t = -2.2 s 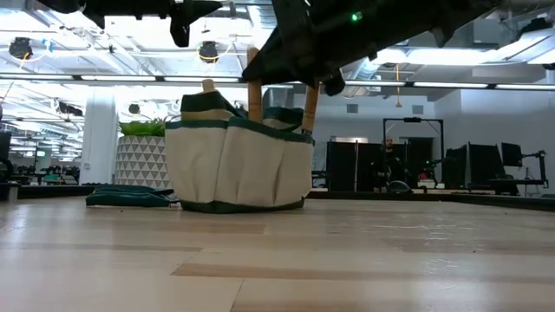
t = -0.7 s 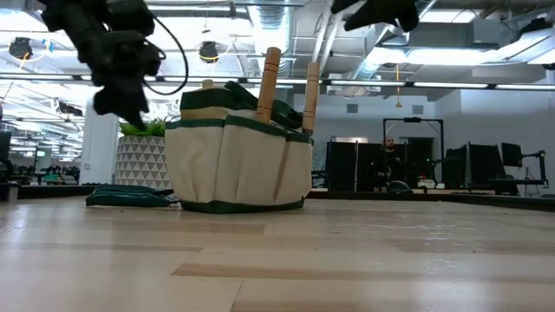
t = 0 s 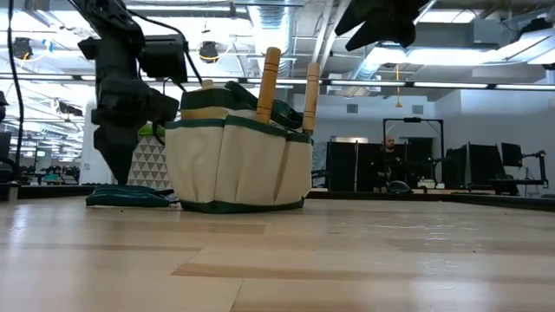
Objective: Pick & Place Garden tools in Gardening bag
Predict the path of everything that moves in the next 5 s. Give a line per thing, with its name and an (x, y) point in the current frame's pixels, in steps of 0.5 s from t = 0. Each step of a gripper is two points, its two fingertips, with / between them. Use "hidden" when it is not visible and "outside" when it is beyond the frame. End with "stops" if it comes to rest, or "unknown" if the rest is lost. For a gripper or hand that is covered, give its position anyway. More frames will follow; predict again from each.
green pruning shears: (133, 197) (132, 197) (134, 181) (143, 137) (165, 88) (186, 40) (199, 29) (217, 21) (221, 21) (221, 15) (219, 11)
robot's left gripper: (122, 180)/(126, 171) (118, 198)/(118, 197) (116, 199)/(116, 199) (126, 149)/(126, 149) (145, 79)/(145, 78) (169, 41)/(170, 41) (179, 39)/(179, 39) (196, 22)/(196, 22) (201, 18)/(201, 18) outside outside
robot's right gripper: (335, 30)/(344, 45) (337, 30)/(346, 45) (339, 31)/(347, 47) (328, 9)/(334, 21) outside outside (232, 2)/(228, 3) outside outside outside outside

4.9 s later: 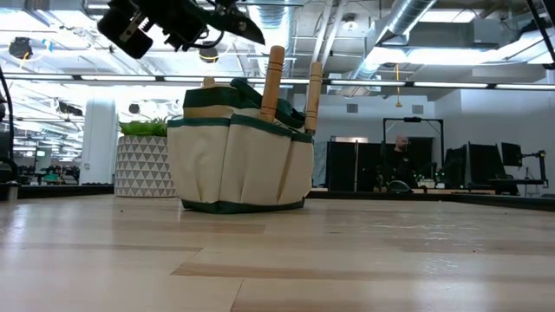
robot's right gripper: outside (231, 4)/(221, 3) outside outside outside outside outside outside outside/(223, 6) (235, 6)/(235, 7) outside

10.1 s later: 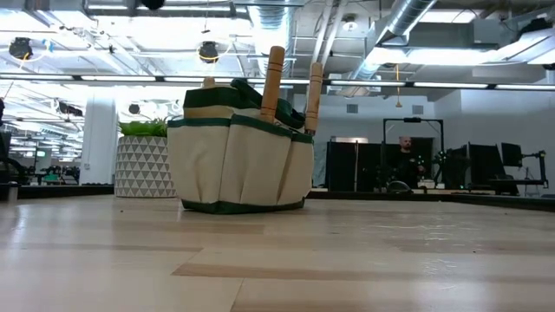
green pruning shears: (134, 2) (161, 15) (179, 41) (199, 59) (210, 62) (201, 69) (196, 79) (203, 96) (222, 93) (237, 100) (248, 117)
canvas gardening bag with green trim: (240, 153) (240, 153) (240, 153) (251, 156) (257, 157) (257, 157) (256, 157) (259, 158) (275, 160) (287, 161) (299, 162)
wooden-handled garden tool: (267, 121) (267, 121) (267, 121) (268, 125) (269, 127) (268, 127) (267, 127) (265, 128) (275, 133) (286, 135) (290, 138)
robot's left gripper: outside outside outside (201, 30)/(198, 28) (206, 30)/(204, 29) (199, 45)/(197, 44) (193, 48)/(190, 47) (201, 83)/(198, 82) (218, 73)/(216, 72) (238, 67)/(236, 67) (254, 100)/(252, 100)

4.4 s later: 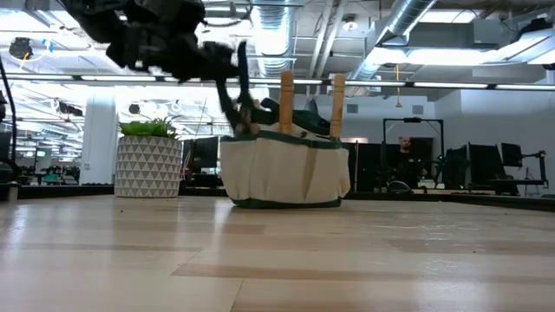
green pruning shears: (234, 97) (246, 114) (248, 103) (247, 86) (250, 93) (246, 106) (240, 88) (236, 80) (236, 103) (230, 106) (221, 69)
canvas gardening bag with green trim: (284, 160) (297, 161) (297, 161) (286, 160) (293, 160) (297, 161) (281, 158) (268, 156) (276, 159) (274, 159) (254, 155)
wooden-handled garden tool: (285, 134) (289, 138) (294, 137) (297, 135) (297, 137) (291, 139) (291, 133) (291, 128) (287, 133) (279, 135) (281, 127)
robot's left gripper: (234, 77)/(232, 76) (250, 94)/(248, 95) (246, 87)/(245, 87) (246, 60)/(244, 59) (250, 68)/(248, 68) (248, 92)/(246, 93) (239, 76)/(237, 76) (234, 26)/(230, 24) (237, 79)/(235, 79) (235, 95)/(233, 95) (222, 36)/(218, 34)

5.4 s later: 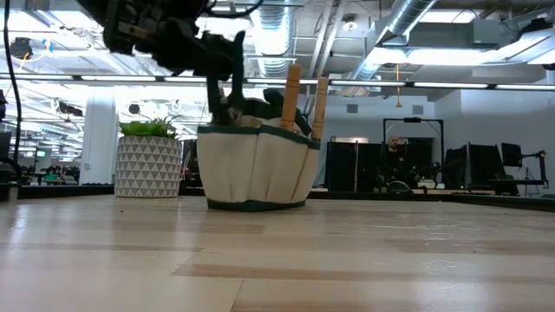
green pruning shears: (225, 94) (228, 114) (226, 92) (224, 77) (228, 86) (228, 92) (224, 97) (223, 105) (232, 120) (233, 128) (228, 120)
canvas gardening bag with green trim: (258, 157) (262, 159) (261, 158) (260, 157) (261, 158) (258, 157) (254, 157) (252, 157) (265, 160) (272, 161) (271, 159)
robot's left gripper: (229, 67)/(225, 66) (231, 89)/(228, 88) (238, 130)/(236, 130) (228, 48)/(225, 46) (229, 63)/(225, 62) (233, 80)/(230, 80) (227, 82)/(224, 81) (226, 81)/(223, 80) (234, 104)/(231, 103) (236, 102)/(234, 102) (234, 98)/(231, 97)

